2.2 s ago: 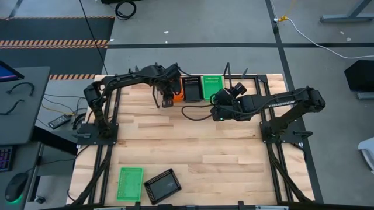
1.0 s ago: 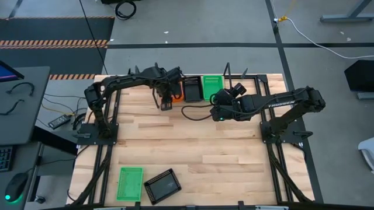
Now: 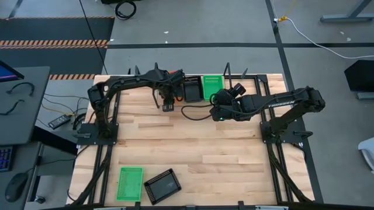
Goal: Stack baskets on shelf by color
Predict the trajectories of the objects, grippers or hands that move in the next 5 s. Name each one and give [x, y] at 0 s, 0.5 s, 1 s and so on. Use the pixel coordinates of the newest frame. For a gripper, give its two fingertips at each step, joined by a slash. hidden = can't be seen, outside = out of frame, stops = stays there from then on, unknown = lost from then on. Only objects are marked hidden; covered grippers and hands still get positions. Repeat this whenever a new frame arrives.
black basket: [162, 186] [162, 186] [162, 186] [162, 186] [162, 186] [162, 186] [162, 186] [161, 187] [166, 180] [177, 150] [190, 116]
green basket: [130, 184] [130, 184] [130, 184] [130, 184] [130, 184] [130, 184] [130, 184] [130, 184] [123, 179] [118, 177] [118, 177]
robot's left gripper: [172, 99]/[172, 103] [167, 99]/[167, 103] [168, 97]/[168, 101] [168, 97]/[168, 102] [160, 123]/[159, 127] [156, 156]/[154, 161] [151, 183]/[148, 188] [148, 191]/[145, 195] [153, 187]/[150, 191] [171, 163]/[171, 163] [188, 126]/[188, 126]
robot's right gripper: [216, 97]/[224, 89] [216, 97]/[223, 90] [216, 97]/[223, 90] [216, 97]/[223, 90] [216, 97]/[223, 90] [214, 105]/[221, 97] [213, 111]/[219, 103] [211, 120]/[218, 112] [211, 123]/[218, 115] [213, 123]/[218, 115] [230, 118]/[237, 110]

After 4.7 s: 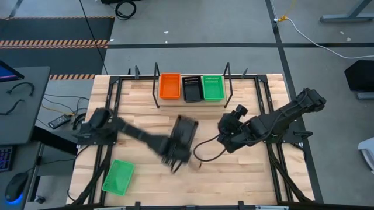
black basket: [183, 133] [195, 105] [192, 83] [193, 86] [189, 86] stops
robot's left gripper: [178, 144]/[178, 145] [192, 118]/[192, 118] [194, 97]/[194, 97] [195, 97]/[195, 97] [189, 99]/[189, 100] [189, 96]/[189, 99] [193, 98]/[193, 102] [172, 124]/[171, 128] [148, 159]/[147, 163] [128, 176]/[128, 181] [115, 192]/[115, 197]
robot's right gripper: [218, 123]/[223, 114] [231, 115]/[238, 108] [230, 112]/[237, 104] [230, 108]/[237, 100] [230, 108]/[237, 100] [230, 108]/[237, 100] [230, 108]/[237, 100] [230, 109]/[237, 101] [226, 115]/[233, 107] [220, 127]/[226, 118] [219, 128]/[224, 119]

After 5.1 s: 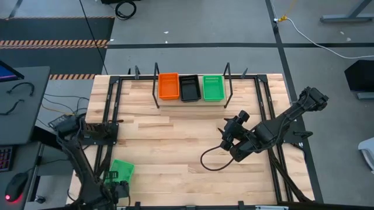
green basket: [118, 177] [119, 174] [154, 152] [175, 141] [178, 139] [178, 139] [178, 139] [178, 139] [189, 127] [203, 103] [212, 85]
robot's left gripper: [116, 192]/[115, 197] [124, 187]/[124, 191] [156, 168]/[156, 168] [180, 152]/[180, 156] [168, 145]/[167, 155] [158, 142]/[160, 151] [157, 144]/[158, 153] [157, 146]/[157, 154] [157, 145]/[158, 153] stops
robot's right gripper: [218, 128]/[224, 119] [218, 130]/[223, 121] [218, 132]/[223, 123] [220, 138]/[224, 128] [209, 147]/[211, 137] [184, 157]/[184, 146] [175, 161]/[176, 150] [176, 154]/[177, 146] [186, 144]/[186, 144] [204, 118]/[204, 118] [214, 98]/[214, 98]

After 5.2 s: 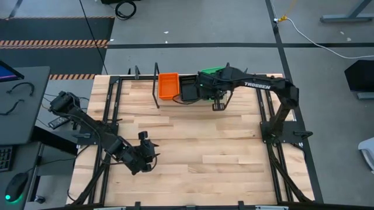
robot's right gripper: [213, 96]/[213, 96] [214, 97]/[214, 97] [213, 98]/[213, 97] [211, 94]/[211, 90] [199, 99]/[199, 96] [194, 102]/[193, 96] [189, 103]/[189, 95] [188, 103]/[188, 96] [188, 100]/[188, 96] [188, 100]/[188, 97] [188, 100]/[188, 99]

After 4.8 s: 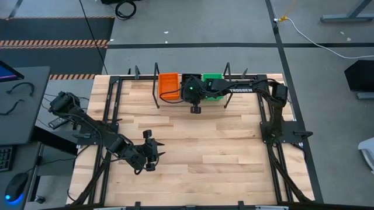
robot's left gripper: [165, 145]/[166, 152] [165, 144]/[166, 151] [167, 138]/[168, 145] stops
robot's right gripper: [188, 100]/[188, 99] [189, 100]/[189, 100] [189, 100]/[189, 99] [188, 100]/[188, 99] [188, 101]/[188, 99] [188, 101]/[189, 96] [197, 98]/[198, 93] [212, 89]/[213, 84] [208, 91]/[209, 87] [206, 95]/[206, 90] [207, 98]/[207, 94]

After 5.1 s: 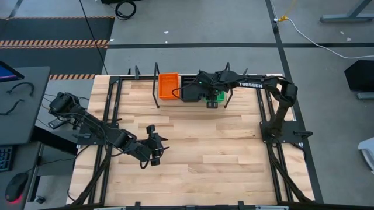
robot's left gripper: [168, 140]/[170, 147] [169, 139]/[170, 146] [169, 141]/[170, 148] [169, 141]/[170, 148] [168, 142]/[169, 149] [168, 142]/[169, 149] [168, 142]/[169, 149] [168, 142]/[169, 149] [168, 142]/[169, 149] [169, 131]/[171, 138] [183, 104]/[184, 104]
robot's right gripper: [207, 97]/[207, 93] [198, 89]/[199, 85] [180, 90]/[180, 85] [172, 93]/[172, 88] [173, 92]/[173, 88] [175, 95]/[174, 91] [174, 98]/[174, 93] [175, 100]/[174, 95] [172, 95]/[172, 90] [181, 97]/[180, 92] [201, 101]/[201, 97]

